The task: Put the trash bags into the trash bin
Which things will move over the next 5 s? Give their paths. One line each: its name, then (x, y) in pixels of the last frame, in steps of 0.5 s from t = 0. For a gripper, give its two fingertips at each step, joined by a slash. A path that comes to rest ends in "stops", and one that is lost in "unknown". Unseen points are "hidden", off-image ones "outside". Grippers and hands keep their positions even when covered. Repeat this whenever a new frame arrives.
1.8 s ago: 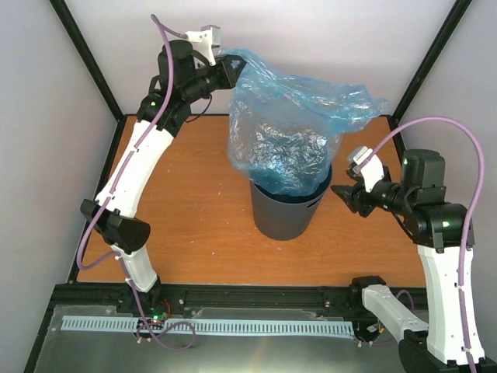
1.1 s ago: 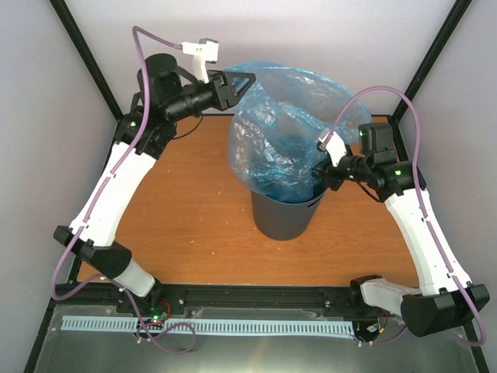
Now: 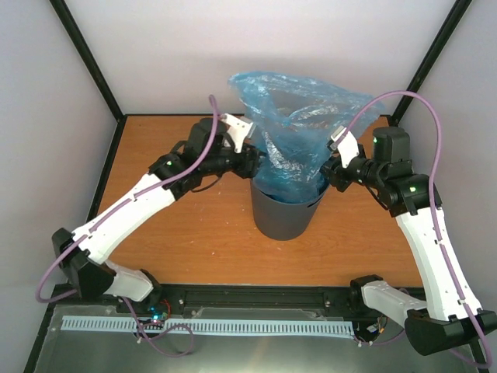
blue plastic trash bag: (301, 129) (307, 129) (312, 131) (317, 133) (314, 142) (308, 147) (305, 148) (305, 148) (313, 154) (307, 152) (302, 152)
robot's left gripper: (255, 150)/(270, 158) (265, 151)/(282, 160) (221, 143)/(245, 155) (283, 186)/(292, 198) (280, 170)/(298, 186) (246, 148)/(271, 170) (226, 123)/(251, 130) (251, 102)/(268, 107) (278, 150)/(290, 160) (249, 135)/(273, 147) (178, 114)/(211, 122)
robot's right gripper: (315, 164)/(324, 154) (314, 165)/(324, 155) (321, 179)/(333, 166) (323, 185)/(334, 170) (327, 178)/(341, 164) (321, 149)/(338, 132) (296, 153)/(311, 127) (302, 135)/(303, 133) (299, 152)/(300, 149) (277, 165)/(277, 162) (236, 181)/(239, 171)

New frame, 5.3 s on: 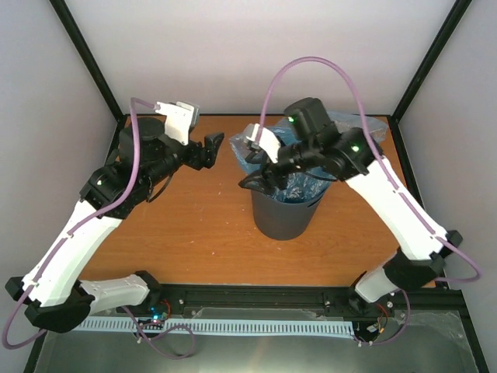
blue plastic trash bag: (300, 152) (298, 156) (300, 156) (297, 153) (296, 152) (295, 155) (295, 154) (295, 154) (295, 161) (295, 171) (293, 176)
robot's left gripper: (193, 124)/(223, 135) (226, 131)/(248, 149) (251, 133)/(273, 152) (247, 113)/(252, 115) (248, 125)/(248, 125) (248, 130)/(249, 130) (247, 127)/(247, 127) (246, 127)/(246, 127) (248, 133)/(248, 134) (238, 172)/(238, 172) (234, 185)/(236, 185)
robot's right gripper: (241, 185)/(248, 162) (288, 169)/(304, 137) (306, 153)/(325, 125) (299, 110)/(302, 105) (283, 124)/(300, 103) (301, 159)/(309, 144) (297, 156)/(306, 135) (294, 140)/(296, 137) (294, 176)/(294, 176) (296, 219)/(296, 218) (295, 232)/(297, 226)

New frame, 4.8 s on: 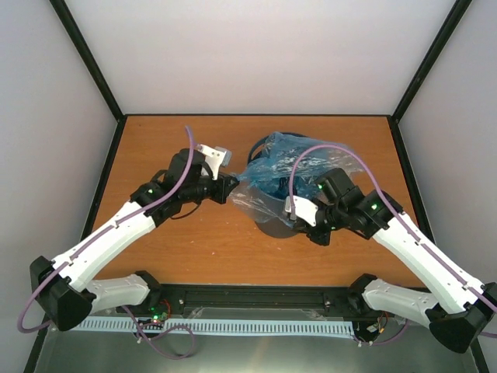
blue plastic trash bag: (294, 176) (292, 178) (290, 179) (293, 176) (296, 170) (290, 165) (290, 165) (296, 168) (294, 169) (290, 174) (289, 175)
robot's left gripper: (238, 181)/(238, 181) (213, 175)/(232, 185) (217, 158)/(237, 176) (242, 154)/(260, 178) (256, 127)/(259, 130) (249, 114)/(249, 114) (246, 139)/(247, 139) (205, 128)/(230, 133) (210, 159)/(231, 162) (220, 177)/(236, 181) (214, 178)/(230, 180)
robot's right gripper: (295, 230)/(295, 229) (307, 235)/(311, 211) (317, 193)/(333, 165) (323, 174)/(332, 157) (330, 131)/(331, 131) (318, 123)/(318, 123) (316, 139)/(317, 138) (338, 133)/(353, 126) (339, 147)/(354, 142) (325, 168)/(334, 166) (329, 164)/(344, 160)

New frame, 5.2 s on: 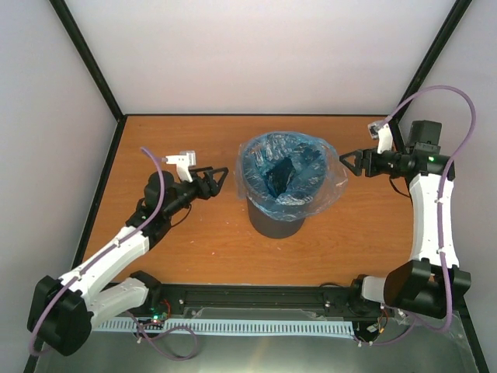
blue plastic trash bag: (290, 175) (289, 175) (288, 175) (285, 177) (282, 177) (277, 175) (270, 168) (263, 161) (257, 156) stops
dark grey trash bin: (282, 186) (282, 186) (282, 186) (282, 186) (282, 186) (280, 185) (273, 178) (266, 171) (260, 165) stops
robot's left gripper: (211, 168)/(226, 169) (227, 163)/(235, 163) (240, 158)/(240, 158) (234, 175)/(234, 175) (235, 188)/(235, 188) (223, 194)/(228, 195) (209, 175)/(224, 179) (210, 171)/(225, 177) (205, 170)/(222, 177) (240, 178)/(253, 189) (246, 214)/(258, 225)
robot's right gripper: (341, 158)/(356, 155) (340, 167)/(351, 163) (338, 167)/(339, 167) (335, 174)/(335, 174) (320, 181)/(320, 181) (323, 180)/(336, 175) (330, 194)/(339, 186) (308, 212)/(313, 202) (294, 199)/(300, 187) (277, 198)/(281, 186) (278, 227)/(280, 216)

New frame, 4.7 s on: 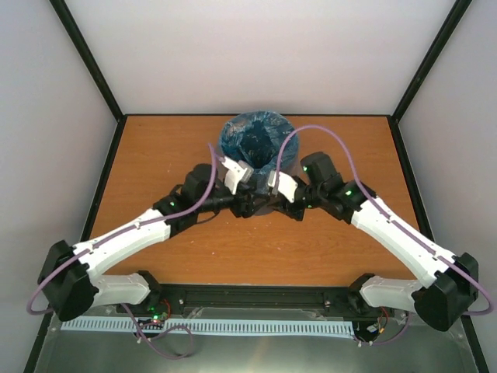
blue plastic trash bag: (257, 155) (259, 158) (259, 158) (256, 157) (250, 156) (251, 156) (250, 158) (236, 173) (228, 183) stops
dark grey trash bin: (258, 163) (259, 163) (259, 163) (256, 163) (252, 162) (252, 162) (250, 163) (235, 176) (227, 185) stops
robot's left gripper: (257, 188)/(270, 200) (241, 202)/(253, 215) (203, 115)/(229, 118) (223, 112)/(246, 115) (220, 114)/(243, 117) (216, 107)/(238, 111) (223, 139)/(242, 146) (215, 153)/(231, 160) (219, 168)/(232, 173) (229, 176)/(230, 177) (225, 194)/(226, 194)
robot's right gripper: (269, 207)/(272, 196) (284, 224)/(287, 212) (305, 160)/(313, 151) (304, 166)/(313, 157) (285, 189)/(290, 183) (304, 153)/(313, 148) (274, 136)/(282, 131) (254, 185)/(258, 179) (277, 165)/(285, 155) (291, 180)/(301, 170) (290, 182)/(299, 172)

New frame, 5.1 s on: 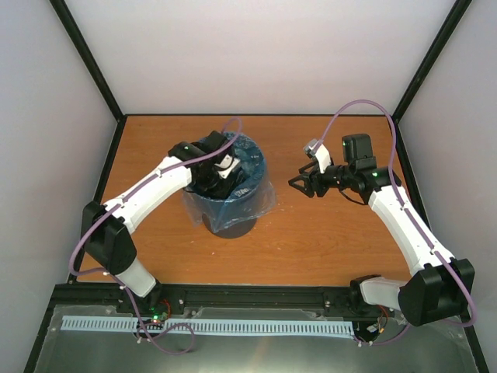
blue plastic trash bag: (228, 183) (229, 182) (236, 181) (246, 181) (248, 179) (249, 178) (249, 176) (248, 173) (247, 173) (244, 176) (243, 176)
dark grey trash bin: (227, 185) (227, 184) (234, 185) (243, 187) stops
robot's left gripper: (226, 197)/(226, 197) (237, 213)/(237, 213) (244, 228)/(244, 228) (248, 227)/(248, 227) (249, 220)/(251, 221) (254, 206)/(262, 211) (250, 196)/(261, 201) (261, 188)/(271, 193) (259, 175)/(273, 181) (257, 181)/(271, 186) (259, 178)/(275, 182)
robot's right gripper: (290, 182)/(299, 172) (290, 183)/(300, 172) (289, 184)/(299, 173) (291, 162)/(302, 148) (279, 167)/(290, 157) (279, 173)/(289, 161) (279, 172)/(290, 160) (280, 169)/(291, 156) (285, 160)/(296, 144) (255, 202)/(257, 177) (232, 225)/(232, 199)

